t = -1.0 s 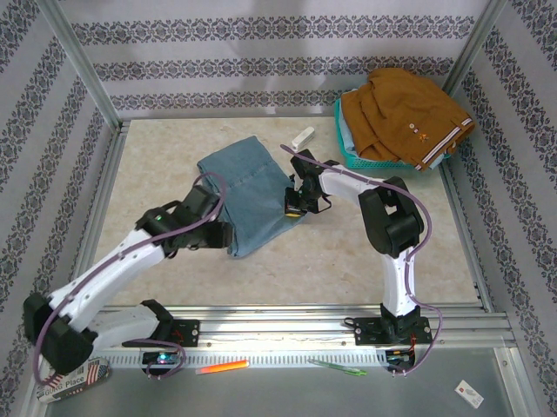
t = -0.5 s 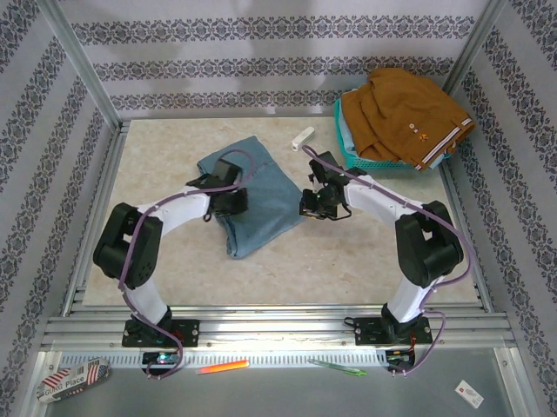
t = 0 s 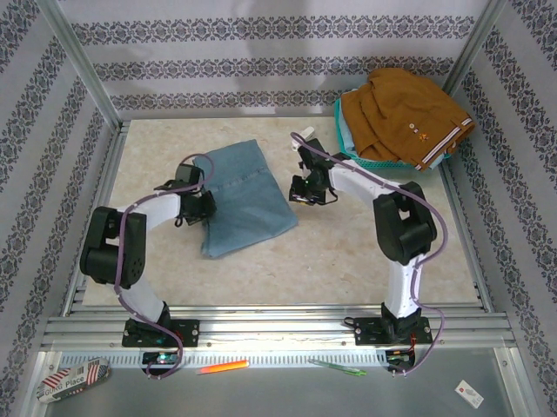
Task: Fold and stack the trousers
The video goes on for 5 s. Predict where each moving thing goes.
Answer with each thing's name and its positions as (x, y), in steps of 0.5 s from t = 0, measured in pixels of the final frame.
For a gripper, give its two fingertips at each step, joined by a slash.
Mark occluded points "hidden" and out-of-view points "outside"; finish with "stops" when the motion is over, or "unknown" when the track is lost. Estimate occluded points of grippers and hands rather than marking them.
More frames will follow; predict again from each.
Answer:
folded blue jeans: (243, 198) (224, 187) (219, 184) (217, 182) (204, 172) (191, 162) (164, 147) (157, 143) stops
robot's left gripper: (211, 212)/(211, 212) (196, 179)/(196, 179) (189, 160)/(208, 153) (224, 218)/(239, 216) (163, 196)/(175, 188) (215, 191)/(238, 184) (185, 182)/(202, 175) (184, 177)/(201, 169) (157, 165)/(191, 156) (151, 213)/(184, 211) (160, 202)/(191, 200)
robot's right gripper: (294, 201)/(299, 202) (251, 231)/(253, 232) (270, 223)/(274, 225) (316, 219)/(323, 224) (316, 217)/(323, 221) (319, 220)/(328, 226) (318, 214)/(328, 221) (318, 216)/(328, 222) (327, 172)/(353, 179) (363, 186)/(396, 187) (375, 197)/(404, 202)

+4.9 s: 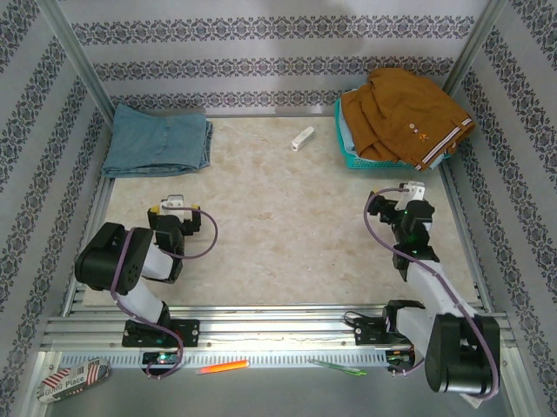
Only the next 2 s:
robot's left gripper: (160, 207)/(191, 206) (158, 192)/(189, 190) (161, 193)/(191, 192) stops
robot's right gripper: (377, 191)/(408, 196) (366, 200)/(395, 204) (362, 186)/(392, 188) stops

